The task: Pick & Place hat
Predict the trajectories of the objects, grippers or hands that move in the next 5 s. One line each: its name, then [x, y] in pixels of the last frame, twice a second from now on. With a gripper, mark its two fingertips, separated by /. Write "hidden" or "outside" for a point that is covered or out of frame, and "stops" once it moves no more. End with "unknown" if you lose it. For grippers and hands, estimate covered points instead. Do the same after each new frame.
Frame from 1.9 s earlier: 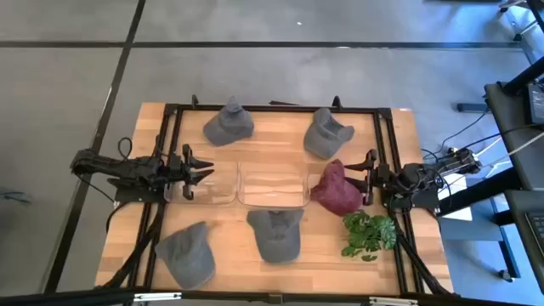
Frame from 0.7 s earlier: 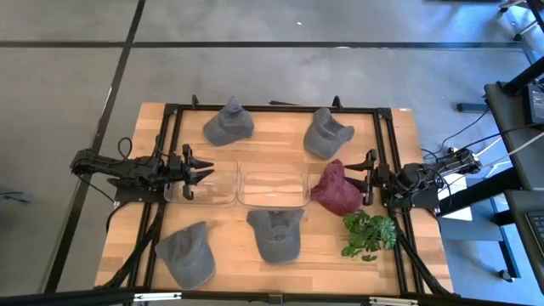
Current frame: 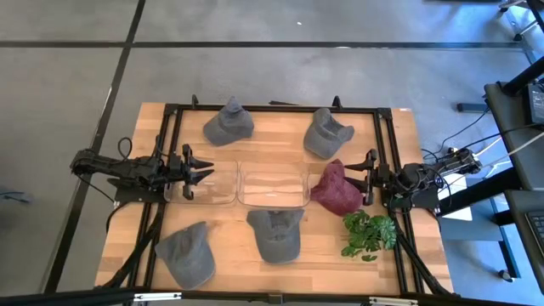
robot's left gripper: [214, 165]/[214, 170] [214, 165]/[214, 170] [214, 165]/[214, 170] [214, 165]/[214, 170] [214, 165]/[214, 170] [214, 165]/[214, 170] [214, 164]/[214, 169] [213, 160]/[214, 165] [211, 156]/[213, 161] stops
robot's right gripper: [343, 177]/[344, 167] [343, 177]/[344, 167] [343, 177]/[344, 167] [343, 177]/[344, 167] [343, 177]/[344, 167] [343, 176]/[344, 166] [345, 161]/[352, 149] [349, 157]/[355, 145] [349, 155]/[355, 144] [337, 164]/[342, 154] [327, 176]/[333, 169]

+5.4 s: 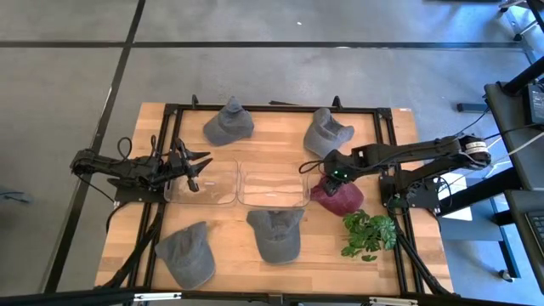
maroon cap: [337, 190] [337, 190] [337, 190] [336, 180] [316, 158] [279, 169] [262, 177] [260, 180] [258, 183] [255, 188] [256, 184]
robot's right gripper: [327, 183]/[334, 176] [328, 181]/[335, 175] [330, 183]/[335, 179] [337, 170]/[337, 170] [325, 146]/[326, 146] [284, 160]/[284, 159] [264, 171]/[265, 170] [259, 174]/[259, 173] [259, 176]/[259, 175] [255, 183]/[255, 183] [258, 168]/[258, 167]

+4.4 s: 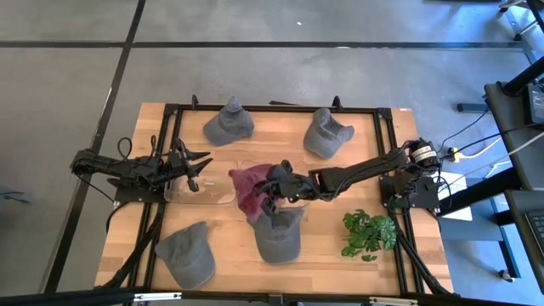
maroon cap: [254, 189] [256, 184] [258, 180] [259, 177] [258, 179] stops
robot's left gripper: [211, 154]/[213, 159] [211, 154]/[213, 159] [211, 154]/[213, 159] [211, 154]/[213, 159] [211, 154]/[213, 159] [211, 154]/[213, 159] [213, 168]/[213, 173] [212, 195]/[210, 200] [196, 216]/[198, 221] [180, 224]/[185, 232] [168, 230]/[175, 238]
robot's right gripper: [255, 183]/[255, 183] [257, 171]/[257, 171] [260, 167]/[262, 165] [259, 164]/[263, 158] [255, 170]/[261, 161] [257, 176]/[262, 162] [297, 174]/[303, 160] [304, 151]/[312, 138] [306, 147]/[315, 135] [307, 149]/[316, 137] [303, 145]/[312, 134]

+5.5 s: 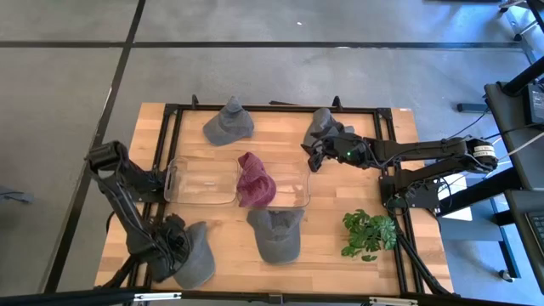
gray cap: [187, 255] [190, 254] [197, 260] [202, 261] [208, 257] [211, 239] [211, 212] [210, 186] [207, 177] [203, 179] [198, 182]
robot's left gripper: [173, 234]/[179, 239] [175, 236]/[181, 240] [191, 242]/[194, 244] [191, 238]/[191, 238] [195, 239]/[195, 239] [203, 224]/[203, 224] [197, 190]/[197, 190] [194, 173]/[194, 173] [204, 162]/[204, 162] [201, 169]/[201, 169] [186, 180]/[186, 180]

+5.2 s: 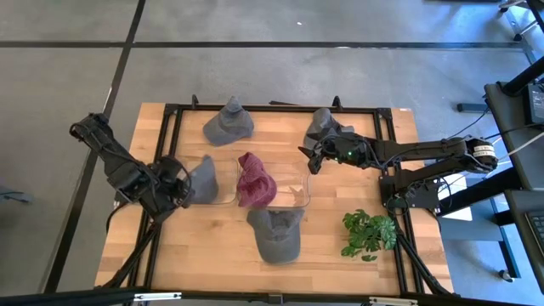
gray cap: [196, 183] [194, 183] [194, 182] [194, 182] [197, 180] [197, 180] [191, 182] [188, 181] [180, 182] stops
robot's left gripper: [186, 185]/[186, 185] [179, 194]/[179, 194] [180, 193]/[180, 193] [179, 190]/[185, 192] [185, 177]/[191, 179] [209, 173]/[212, 180] [226, 179]/[227, 186] [220, 181]/[221, 187] [196, 176]/[198, 182] [194, 172]/[196, 178] [212, 142]/[216, 148]

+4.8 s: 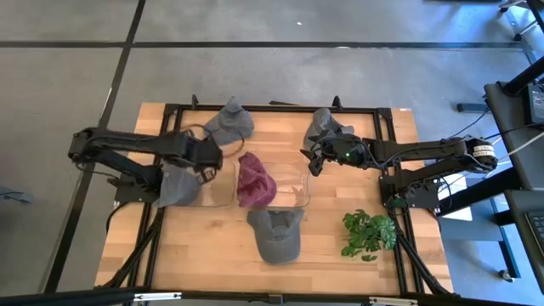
gray cap: [229, 123] [229, 123] [229, 123] [229, 123] [229, 123] [236, 110] [248, 98] [269, 98] [278, 99] [273, 94] [269, 88]
robot's left gripper: [201, 152]/[204, 159] [232, 123]/[234, 128] [237, 126]/[238, 131] [237, 120]/[241, 130] [233, 121]/[236, 128] [231, 111]/[231, 111] [246, 93]/[246, 93] [264, 92]/[264, 92] [275, 98]/[275, 98] stops
robot's right gripper: [300, 150]/[308, 138] [300, 150]/[308, 138] [301, 150]/[309, 138] [301, 150]/[309, 138] [300, 149]/[307, 136] [298, 139]/[306, 127] [284, 131]/[293, 119] [269, 135]/[276, 122] [261, 133]/[269, 119] [263, 125]/[271, 117] [271, 120]/[272, 119]

